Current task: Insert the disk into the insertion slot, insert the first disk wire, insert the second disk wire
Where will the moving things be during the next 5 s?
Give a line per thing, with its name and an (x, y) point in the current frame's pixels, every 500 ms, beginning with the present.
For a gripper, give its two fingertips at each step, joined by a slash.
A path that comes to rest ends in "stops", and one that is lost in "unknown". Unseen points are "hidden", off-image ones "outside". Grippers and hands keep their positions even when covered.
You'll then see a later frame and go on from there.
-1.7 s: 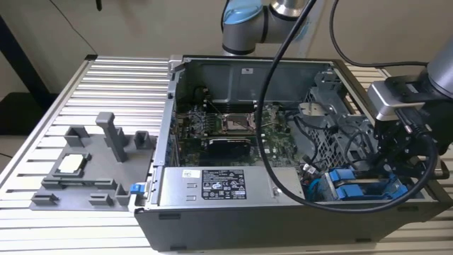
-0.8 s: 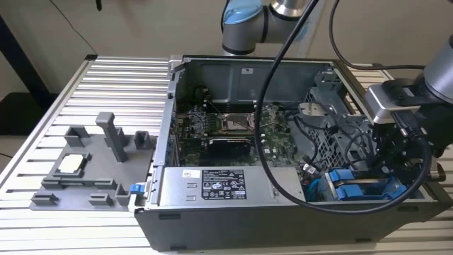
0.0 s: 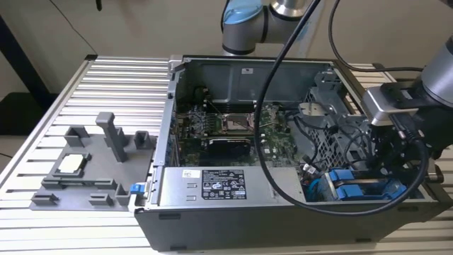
gripper: (375, 167)/(377, 172) (375, 163)/(379, 172) (379, 157)/(384, 166) (386, 150)/(391, 159) (392, 142)/(398, 151) (392, 142)/(398, 151) (390, 139)/(396, 148) (384, 132)/(389, 140) (378, 123)/(382, 131) (373, 118)/(378, 125) (372, 118)/(377, 125)

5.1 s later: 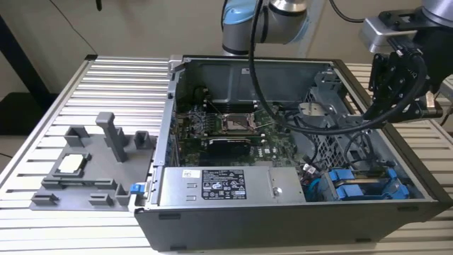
gripper: (371, 118)/(375, 125) (363, 118)/(367, 125) (355, 118)/(359, 126) (349, 118)/(353, 126) (343, 118)/(347, 126) (337, 119)/(341, 126) (336, 119)/(339, 126) (334, 118)/(338, 126) (333, 119)/(337, 127) (328, 120)/(333, 128) (328, 123)/(332, 130)

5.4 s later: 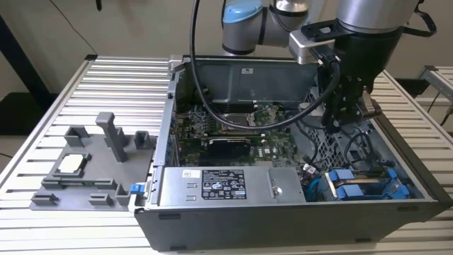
black disk data cable: (314, 126) (314, 126) (314, 126) (314, 127) (315, 128) (317, 129) (319, 130) (320, 131) (322, 133) (324, 134) (326, 135)
gripper: (329, 124)/(334, 130) (329, 125)/(334, 132) (329, 125)/(334, 132) (330, 126)/(334, 132) (331, 127)/(333, 130) (331, 127)/(333, 130) (332, 130)/(334, 132) (338, 136)/(340, 139) (343, 141)/(345, 143) stops

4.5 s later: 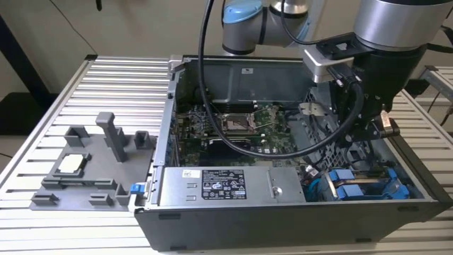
black disk data cable: (324, 134) (326, 135) (329, 136) (331, 138) (333, 139) (335, 140) (336, 141) (337, 141) stops
gripper: (343, 141)/(345, 143) (345, 143)/(347, 146) (350, 147)/(353, 149) (357, 149)/(359, 152) (359, 150)/(361, 153) (359, 151)/(361, 154) (360, 154)/(362, 157) (361, 157)/(363, 160) stops

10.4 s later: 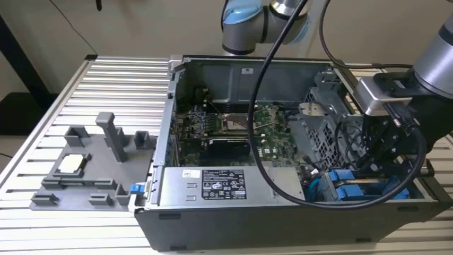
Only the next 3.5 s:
gripper: (365, 166)/(367, 169) (365, 166)/(367, 170) (365, 166)/(367, 170) (364, 164)/(368, 172) (369, 158)/(373, 165) (376, 149)/(381, 157) (379, 145)/(384, 153) (379, 145)/(384, 153)

